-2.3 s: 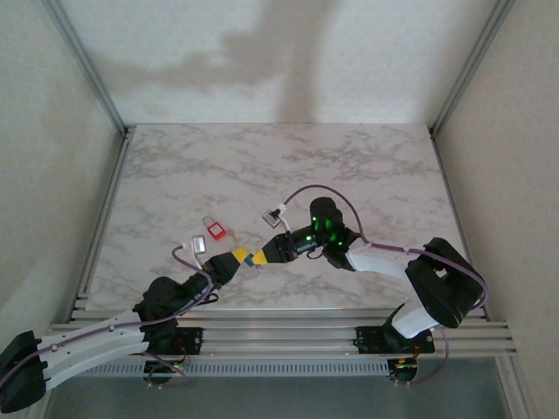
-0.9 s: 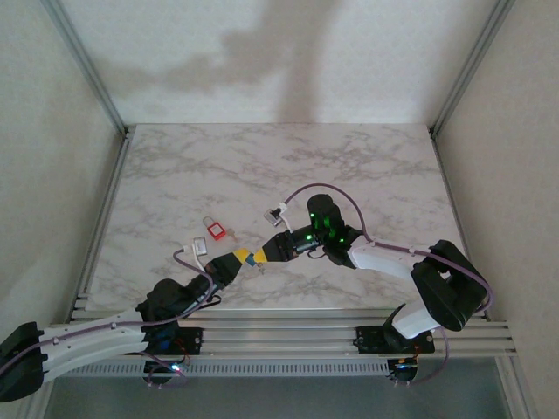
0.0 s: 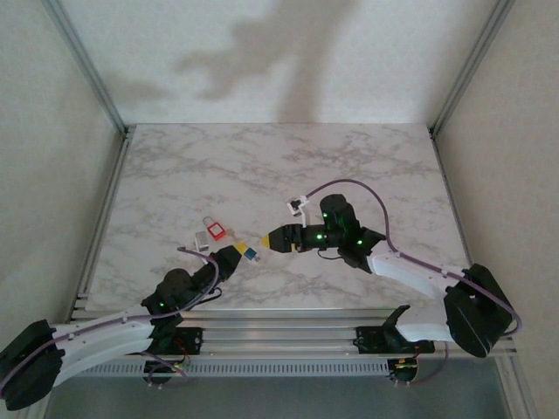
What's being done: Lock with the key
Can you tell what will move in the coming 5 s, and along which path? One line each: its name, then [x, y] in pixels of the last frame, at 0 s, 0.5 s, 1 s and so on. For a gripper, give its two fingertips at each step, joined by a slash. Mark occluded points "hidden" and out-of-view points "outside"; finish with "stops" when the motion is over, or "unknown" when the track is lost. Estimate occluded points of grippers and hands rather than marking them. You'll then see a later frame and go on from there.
blue padlock: [249, 252] [257, 253] [266, 246] [269, 245] [270, 244] [272, 245] [273, 247] [274, 249] [269, 240] [273, 244] [277, 252]
silver keys of blue padlock: [256, 260] [265, 261] [273, 254] [276, 254] [277, 254] [278, 255] [280, 257] [281, 259] [289, 268] [295, 267] [289, 259]
robot's left gripper: [243, 244]/[243, 244] [252, 246]/[252, 246] [261, 238]/[261, 238] [265, 237]/[265, 237] [266, 237]/[266, 237] [266, 236]/[266, 236] [265, 236]/[265, 236] [270, 241]/[270, 241] [264, 233]/[264, 233] [269, 239]/[269, 239] [275, 246]/[275, 246]
robot's right gripper: [263, 242]/[273, 241] [275, 245]/[290, 244] [280, 249]/[292, 250] [278, 250]/[283, 251] [276, 251]/[278, 252] [276, 251]/[276, 251] [277, 251]/[277, 251] [282, 257]/[282, 257] [290, 268]/[290, 268] [297, 265]/[297, 265] [289, 254]/[289, 254]

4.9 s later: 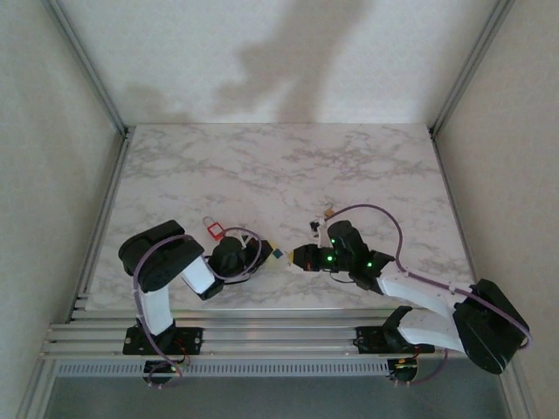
robot's left gripper: [274, 247]/[274, 247] [276, 246]/[276, 246] [277, 246]/[278, 245] [276, 245]/[281, 241] [253, 241]/[267, 234] [245, 225]/[262, 217] [240, 225]/[257, 216] stops
robot's right gripper: [291, 257]/[291, 257] [289, 253]/[289, 253] [288, 250]/[288, 250] [291, 250]/[291, 250] [291, 249]/[291, 249] [290, 248]/[290, 248] [285, 245]/[296, 247] [297, 225]/[327, 231] [312, 215]/[341, 224] [318, 213]/[340, 221] [321, 212]/[337, 218]

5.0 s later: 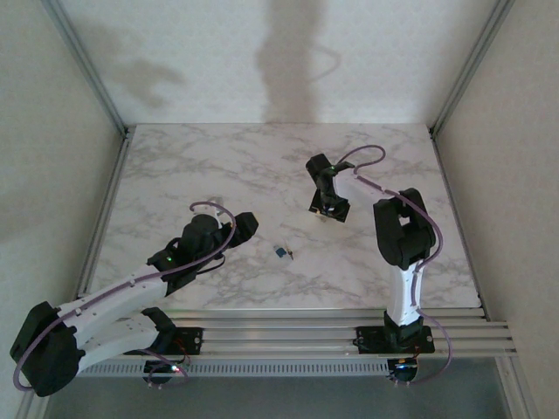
silver keys of brass padlock: [322, 218] [322, 218] [322, 218] [325, 219] [313, 226] [301, 231] [290, 237] [281, 244] hidden hidden hidden
robot's left gripper: [236, 225]/[254, 217] [235, 226]/[254, 217] [235, 227]/[254, 218] [235, 227]/[254, 218] [236, 227]/[254, 218] [242, 229]/[258, 220] [251, 231]/[266, 222] [262, 229]/[272, 220] [263, 228]/[271, 220] [266, 225]/[271, 220] [267, 225]/[270, 222]
robot's right gripper: [321, 212]/[337, 218] [321, 212]/[334, 216] [324, 212]/[333, 216] [326, 213]/[332, 215] [319, 219]/[324, 220] [299, 223]/[304, 223] [288, 228]/[293, 228] [279, 236]/[284, 234] [275, 238]/[279, 237] [272, 241]/[276, 239] [271, 242]/[275, 241]

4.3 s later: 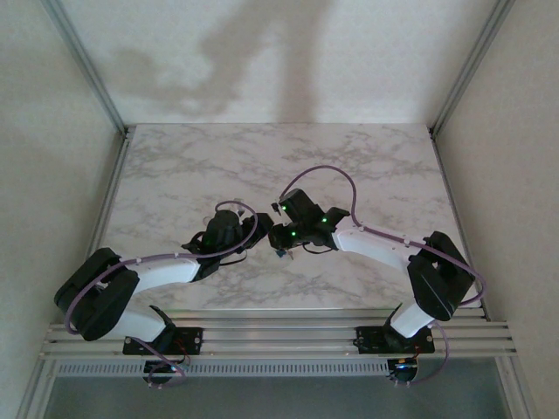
robot's left gripper: [266, 226]/[272, 220] [267, 225]/[271, 221] [268, 224]/[270, 222] [266, 225]/[269, 222] [266, 225]/[268, 223] [267, 224]/[267, 224] [266, 225]/[266, 225] [265, 225]/[265, 225] [264, 226]/[264, 226] stops
robot's right gripper: [272, 240]/[277, 239] [271, 241]/[275, 240] [271, 242]/[275, 241] [271, 244]/[275, 243] [270, 245]/[274, 244] [270, 245]/[274, 244] [267, 246]/[275, 244] [267, 247]/[277, 244] [265, 250]/[272, 247] [264, 250]/[267, 249] [264, 253]/[265, 253]

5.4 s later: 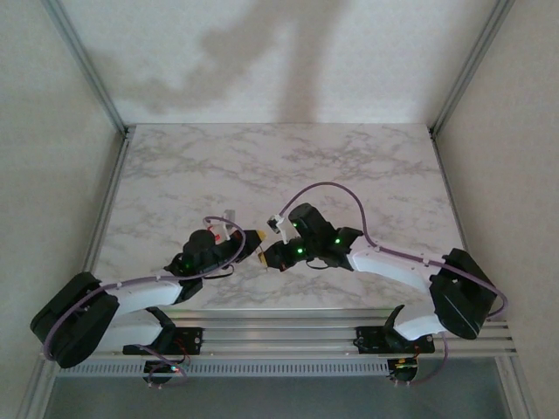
brass padlock: [261, 256] [259, 259] [257, 262] [254, 263] [252, 264] [252, 265] [253, 266] [253, 266] [252, 263] [251, 260] [250, 259]
silver keys of brass padlock: [266, 266] [266, 271] [264, 272] [262, 274] [260, 275] [261, 277] [262, 277] [264, 277] [263, 273] [262, 270] [262, 268]
robot's left gripper: [263, 234]/[263, 234] [261, 237]/[261, 237] [259, 239]/[259, 239] [256, 240]/[256, 240] [255, 243]/[255, 243] [253, 244]/[253, 244] [253, 245]/[253, 245] [253, 246]/[253, 246] [252, 241]/[252, 241] [249, 238]/[249, 238] [246, 236]/[246, 236]

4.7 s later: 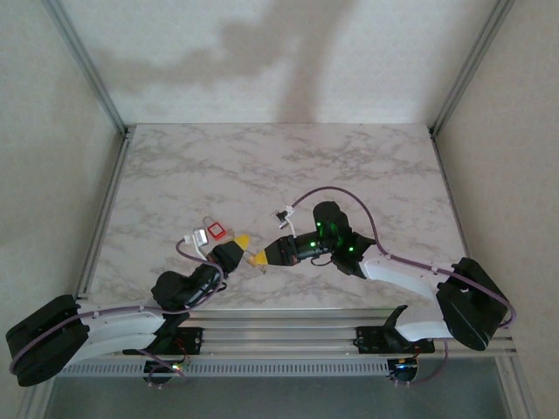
brass padlock: [251, 259] [250, 258] [250, 258] [250, 257] [249, 256] [249, 256] [249, 235] [250, 236] [248, 244] stops
silver keys of brass padlock: [262, 269] [262, 267] [261, 266] [261, 264] [260, 263] [260, 266] [259, 244] [263, 246] [259, 253] stops
robot's left gripper: [248, 238]/[248, 238] [245, 235]/[245, 235] [245, 236]/[245, 236] [245, 237]/[245, 237] [245, 237]/[245, 237] [248, 244]/[249, 245] [246, 248]/[247, 251] [238, 242]/[241, 242] [240, 238]/[241, 238] stops
robot's right gripper: [256, 258]/[256, 258] [254, 256]/[254, 256] [255, 255]/[255, 255] [255, 256]/[255, 256] [255, 256]/[255, 256] [253, 254]/[253, 254] [256, 235]/[256, 235] [257, 237]/[257, 237] [255, 243]/[255, 243] stops

